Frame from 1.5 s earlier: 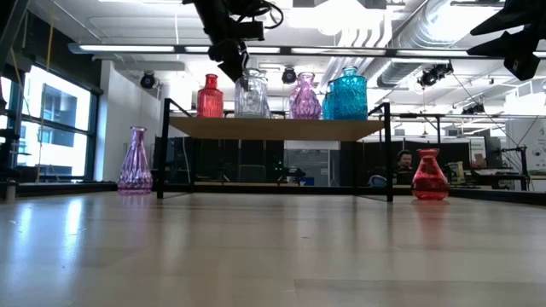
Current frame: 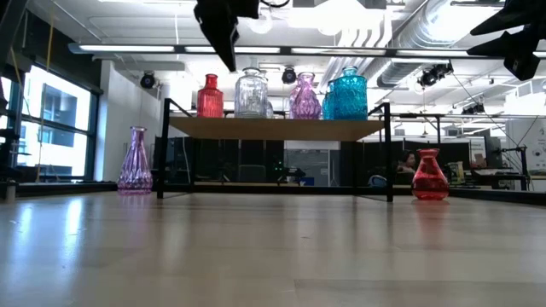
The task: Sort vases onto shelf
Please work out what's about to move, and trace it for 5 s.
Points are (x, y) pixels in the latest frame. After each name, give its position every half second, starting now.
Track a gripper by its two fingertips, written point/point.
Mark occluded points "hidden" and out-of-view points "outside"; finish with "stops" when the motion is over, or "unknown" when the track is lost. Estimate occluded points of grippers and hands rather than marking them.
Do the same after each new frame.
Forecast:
robot's left gripper: (233, 71)/(231, 70) (231, 79)/(230, 77) (239, 77)/(238, 75) (241, 78)/(240, 76) (230, 68)/(229, 66) (197, 29)/(198, 24) (143, 28)/(143, 20) (119, 41)/(113, 30) (122, 38)/(117, 27) (124, 41)/(120, 30) (125, 43)/(121, 31)
robot's right gripper: (470, 36)/(468, 51) (470, 36)/(468, 51) (470, 36)/(468, 51) (470, 36)/(468, 51) (470, 36)/(468, 51) (470, 36)/(468, 51) (470, 36)/(468, 51) (470, 36)/(468, 51) (470, 36)/(468, 51) (472, 30)/(472, 49) outside

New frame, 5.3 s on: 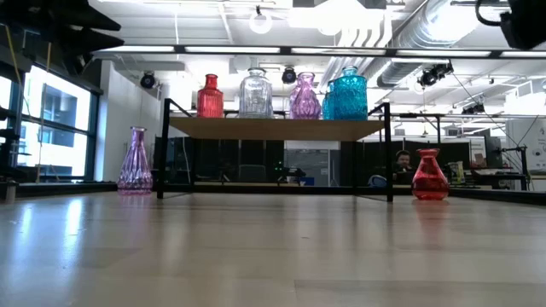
red ribbed tapered vase: hidden hidden hidden hidden hidden hidden hidden hidden hidden (478, 98) (326, 65)
robot's left gripper: (124, 43)/(121, 31) (124, 44)/(122, 31) (127, 47)/(125, 36) (129, 52)/(128, 42) (129, 54)/(129, 44) (129, 54)/(129, 44) (129, 54)/(129, 44) (129, 53)/(129, 44) (131, 46)/(131, 36) (140, 40)/(137, 29) (154, 46)/(148, 34)
robot's right gripper: outside outside outside outside outside outside outside outside outside (470, 53)/(470, 53) (327, 29)/(327, 29)

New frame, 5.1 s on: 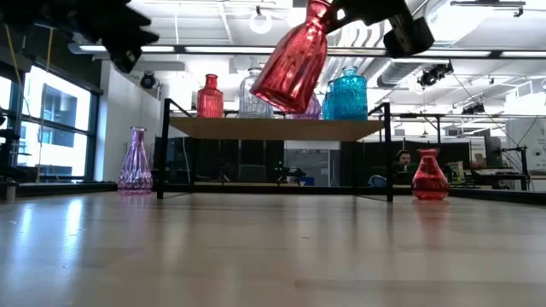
red ribbed tapered vase: (295, 59) (269, 59) (255, 62) (240, 54) (210, 45) (206, 51) (207, 52) (208, 53) (209, 56) stops
robot's left gripper: (157, 38)/(150, 26) (192, 23)/(187, 9) (200, 14)/outside (227, 18)/outside (231, 20)/outside (226, 17)/outside (226, 18)/outside (227, 21)/outside (232, 32)/(224, 3) (235, 40)/(226, 13) (238, 49)/(226, 11)
robot's right gripper: (323, 29)/(323, 29) (295, 25)/(295, 25) (286, 32)/(286, 32) (262, 4)/(262, 4) (237, 7)/(237, 7) (235, 17)/(235, 17) (236, 21)/(236, 21) (236, 22)/(236, 22) (238, 24)/(238, 24) (238, 27)/(238, 27) (232, 23)/(232, 23)

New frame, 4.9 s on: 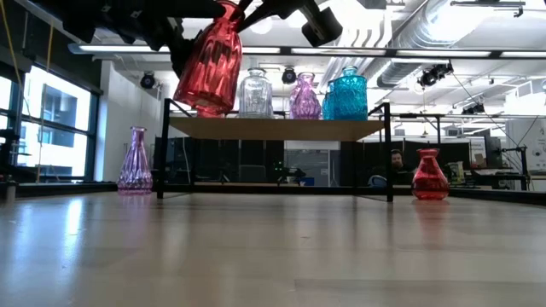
red ribbed tapered vase: (212, 61) (206, 55) (206, 55) (206, 56) (206, 56) (204, 61) (199, 62) (195, 62) (190, 62) (173, 36) (182, 45)
robot's left gripper: (239, 49)/(227, 11) (239, 49)/(227, 11) (239, 50)/(228, 13) (239, 53)/(230, 14) (242, 50)/(233, 13) (240, 39)/(236, 19) (240, 39)/(236, 20) (240, 39)/(236, 20) (229, 34)/(224, 16) (192, 10)/outside (194, 20)/(195, 11)
robot's right gripper: (235, 26)/(235, 26) (229, 24)/(229, 24) (229, 24)/(229, 24) (229, 26)/(229, 26) (229, 26)/(229, 26) (230, 28)/(230, 29) (230, 28)/(230, 29) (221, 18)/(235, 35) outside/(241, 2) outside outside

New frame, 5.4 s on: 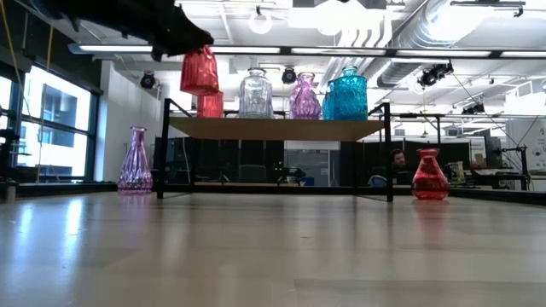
red ribbed tapered vase: (199, 66) (202, 84) (204, 93) stops
robot's left gripper: (210, 46)/(213, 40) (217, 71)/(222, 67) (216, 77)/(221, 72) (214, 78)/(220, 74) (214, 78)/(220, 74) (214, 78)/(220, 74) (214, 79)/(220, 74) (213, 80)/(219, 76) (213, 80)/(219, 76) (217, 87)/(222, 83) (213, 87)/(218, 84)
robot's right gripper: outside outside outside/(331, 2) outside outside (413, 9)/(411, 22) (419, 27)/(415, 40) stops

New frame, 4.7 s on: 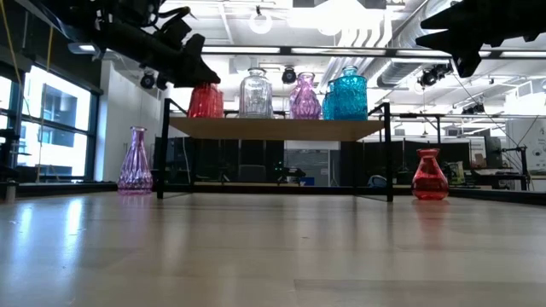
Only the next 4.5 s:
robot's left gripper: (215, 86)/(221, 82) (213, 87)/(219, 83) (213, 88)/(220, 83) (213, 88)/(221, 82) (213, 85)/(221, 78) (210, 73)/(218, 66) (195, 54)/(202, 48) (163, 63)/(170, 59) (136, 76)/(145, 71) (134, 101)/(144, 95)

